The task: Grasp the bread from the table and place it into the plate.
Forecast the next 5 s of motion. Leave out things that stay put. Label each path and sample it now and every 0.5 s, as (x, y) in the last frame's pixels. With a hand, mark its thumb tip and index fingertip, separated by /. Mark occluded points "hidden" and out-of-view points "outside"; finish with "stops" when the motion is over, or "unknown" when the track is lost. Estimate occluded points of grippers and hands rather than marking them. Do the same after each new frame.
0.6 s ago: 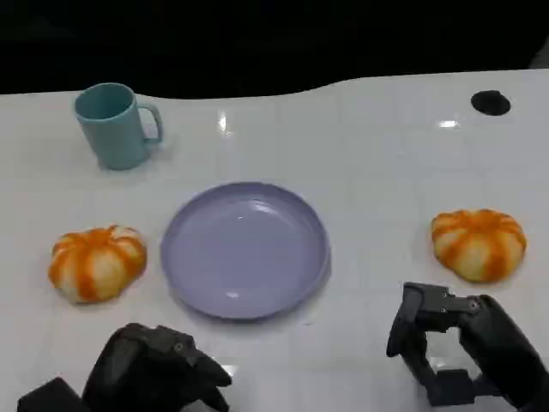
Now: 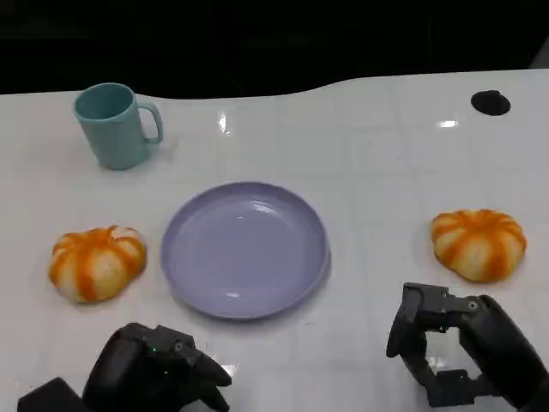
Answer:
round orange striped bread: (479, 245) (479, 245) (479, 245) (479, 245) (479, 245) (479, 246) (474, 244) (464, 242) (437, 222) (371, 222) (329, 233)
right black robot hand: (402, 348)/(389, 354) (418, 327)/(401, 307) (433, 306)/(412, 260) (449, 285)/(424, 213) (457, 285)/(427, 209) (474, 286)/(449, 217) (474, 283)/(450, 225) (465, 278)/(441, 233) (442, 262)/(418, 221) (385, 267)/(357, 227) (344, 274)/(314, 230)

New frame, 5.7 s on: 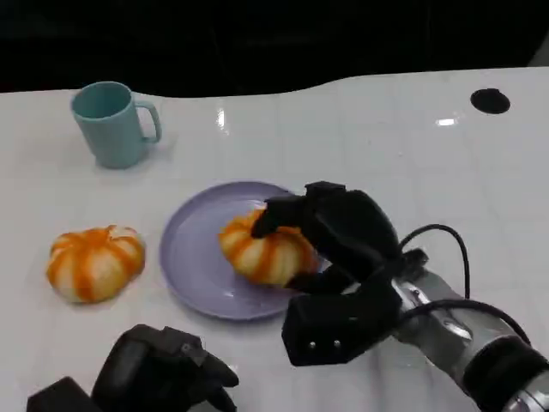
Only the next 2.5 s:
round orange striped bread: (269, 247) (255, 259) (244, 269) stops
right black robot hand: (287, 284)/(253, 234) (285, 279)/(249, 218) (292, 277)/(258, 211) (338, 289)/(314, 244) (371, 317)/(350, 295) (403, 346)/(387, 346)

